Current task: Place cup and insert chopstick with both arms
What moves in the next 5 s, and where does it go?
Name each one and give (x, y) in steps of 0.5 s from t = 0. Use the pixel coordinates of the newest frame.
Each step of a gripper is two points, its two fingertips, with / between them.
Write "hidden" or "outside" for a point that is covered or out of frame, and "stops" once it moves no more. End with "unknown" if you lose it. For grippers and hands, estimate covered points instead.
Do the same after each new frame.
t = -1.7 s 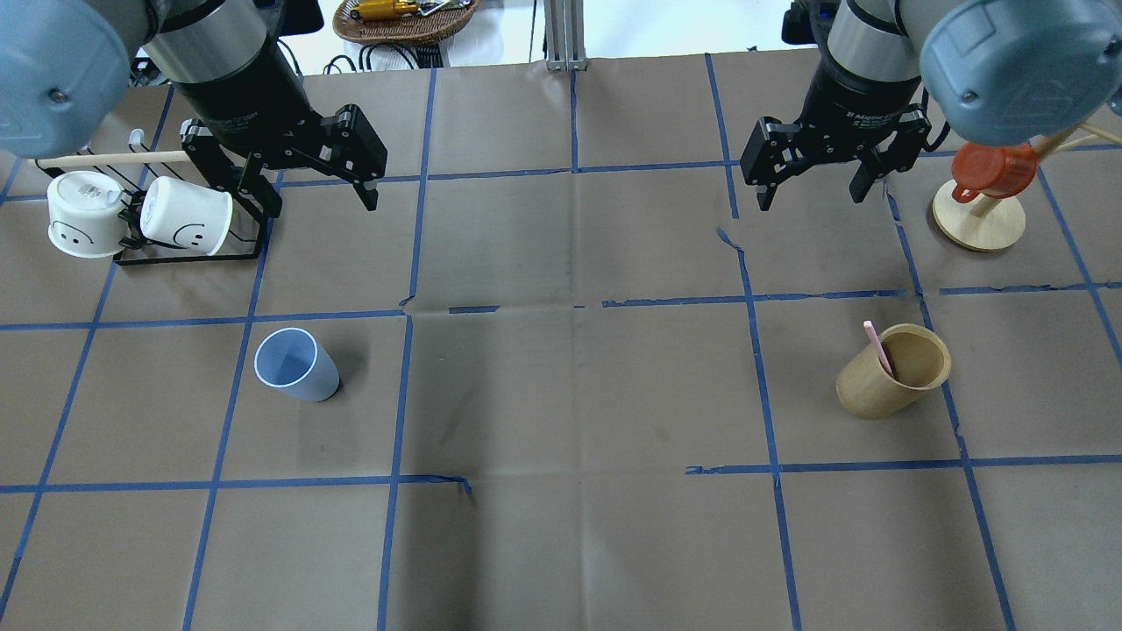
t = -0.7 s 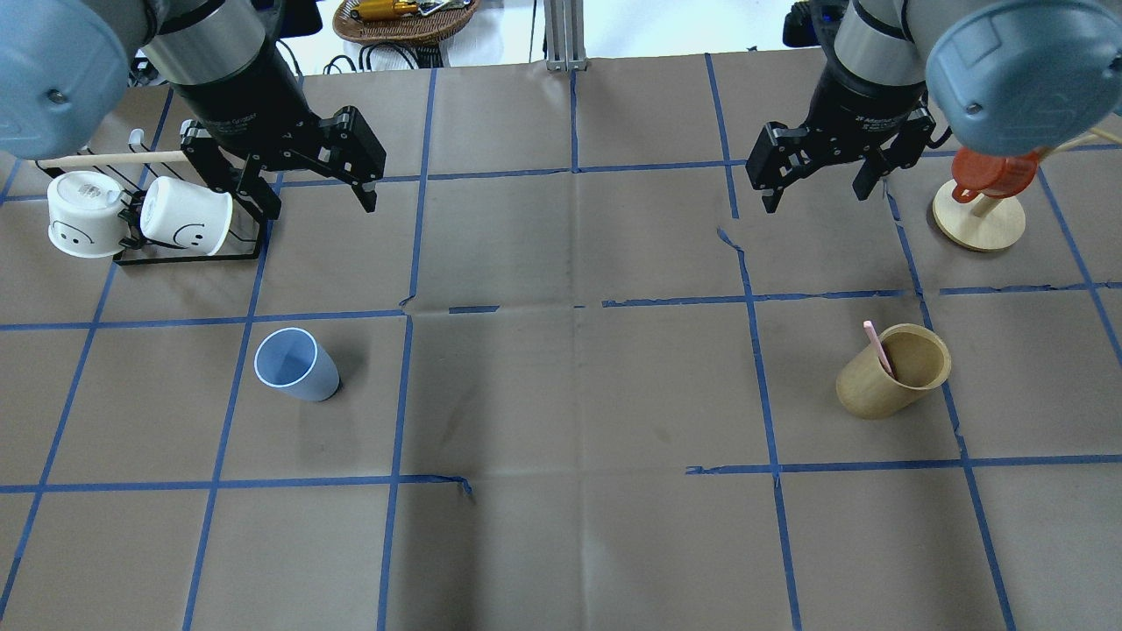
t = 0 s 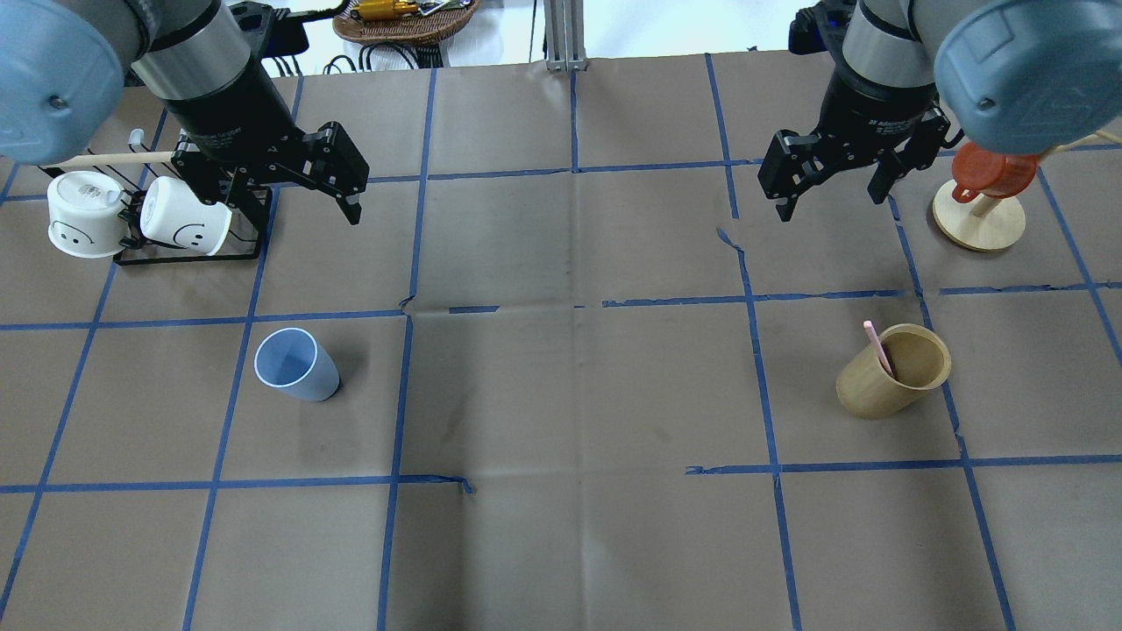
light blue cup: (296, 365) (296, 365) (296, 365) (296, 365) (297, 365) (299, 362) (302, 347) (326, 326) (387, 295) (453, 284) (519, 277)
bamboo holder cup: (892, 372) (892, 372) (892, 372) (892, 372) (892, 372) (892, 372) (892, 372) (892, 372) (892, 372) (898, 383) (905, 398)
robot's left gripper: (269, 225)/(354, 218) (261, 269)/(336, 263) (273, 308)/(342, 304) (285, 346)/(352, 343) (293, 353)/(352, 351) (316, 350)/(332, 350) (322, 337)/(325, 336) (359, 305)/(363, 305) (437, 269)/(440, 269) (525, 249)/(528, 249) (565, 256)/(568, 255)
robot's right gripper: (784, 213)/(868, 199) (807, 249)/(880, 215) (852, 268)/(914, 218) (852, 301)/(912, 252) (849, 336)/(903, 285) (841, 345)/(884, 283) (827, 352)/(865, 289) (833, 362)/(870, 299) (845, 371)/(880, 312) (851, 366)/(877, 322) (868, 350)/(875, 338)

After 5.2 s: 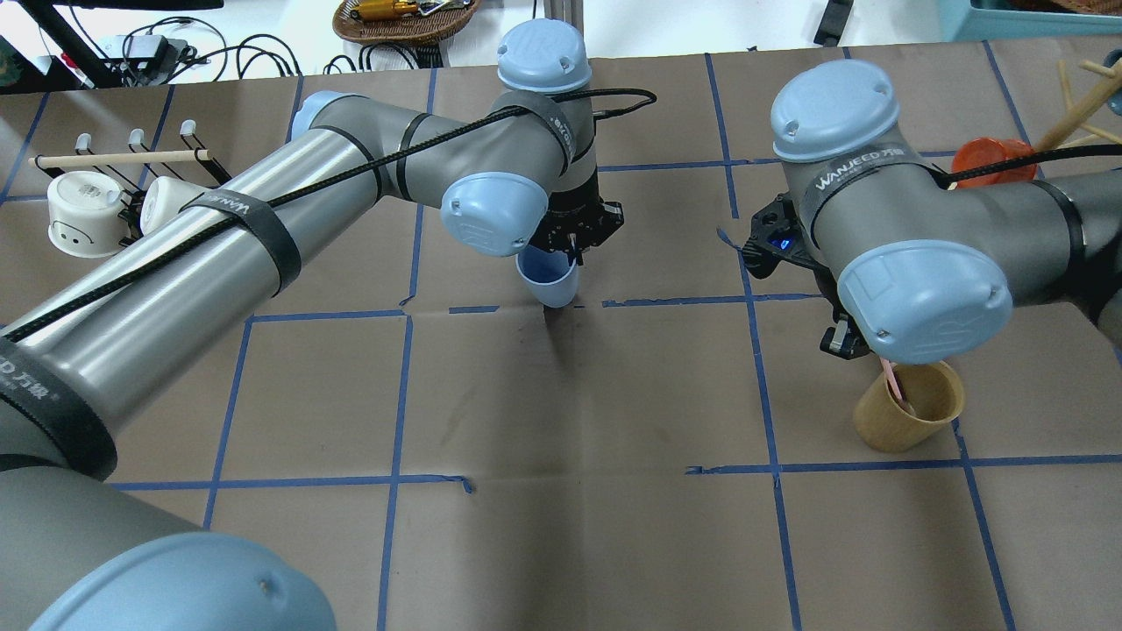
light blue cup: (549, 273) (554, 277) (560, 280) (566, 284) stops
pink chopstick: (892, 382) (893, 335) (893, 287) (894, 240) (808, 219) (762, 212) (702, 192) (615, 178) (594, 202) (594, 237) (597, 274)
robot's left gripper: (573, 259)/(576, 258) (577, 260)/(580, 260) (580, 262)/(583, 262) (587, 270)/(591, 270) (565, 264)/(609, 259) (513, 245)/(587, 237) (397, 240)/(481, 239) (326, 232)/(412, 234) stops
robot's right gripper: (871, 346)/(876, 338) (877, 321)/(882, 314) (903, 252)/(908, 244) (902, 190)/(908, 181) (824, 166)/(832, 158) (765, 145)/(773, 139) (711, 129)/(719, 124) (631, 125)/(639, 121) (602, 166)/(610, 163) (589, 202)/(597, 198) (570, 199)/(596, 186)

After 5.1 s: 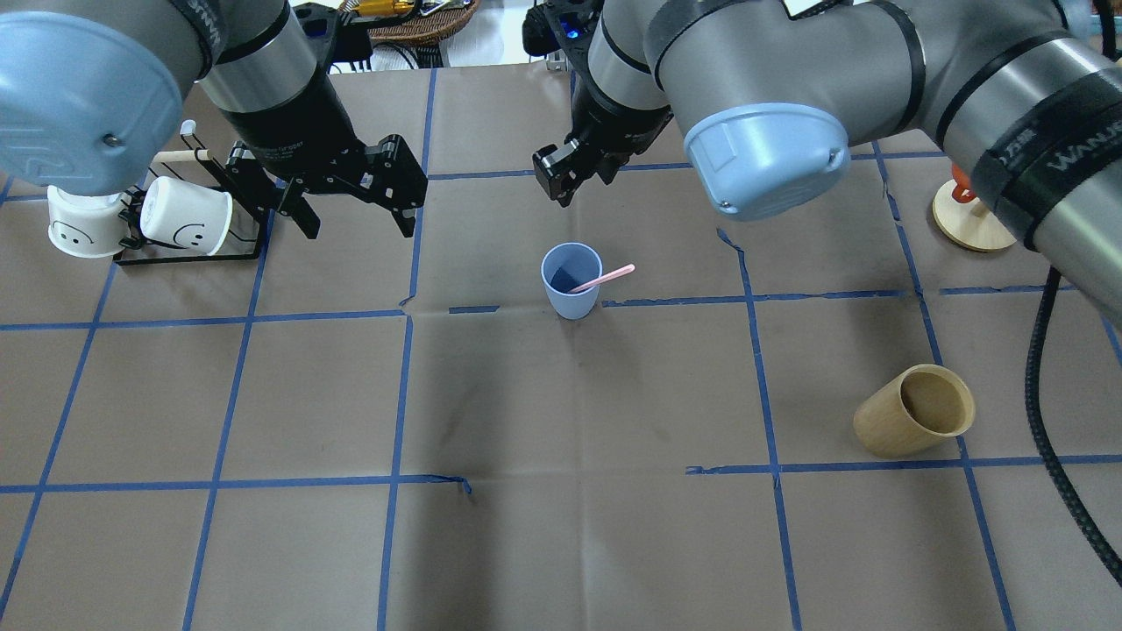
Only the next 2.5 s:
robot's left gripper: (320, 232)/(408, 230) (312, 234)/(401, 227) (310, 234)/(399, 228) (310, 234)/(400, 227) (308, 232)/(398, 226) (297, 230)/(386, 222)
robot's right gripper: (564, 196)/(601, 177) (591, 154)/(664, 120) (721, 173)/(809, 155) (779, 223)/(875, 215) (782, 234)/(879, 228) (781, 235)/(879, 231)

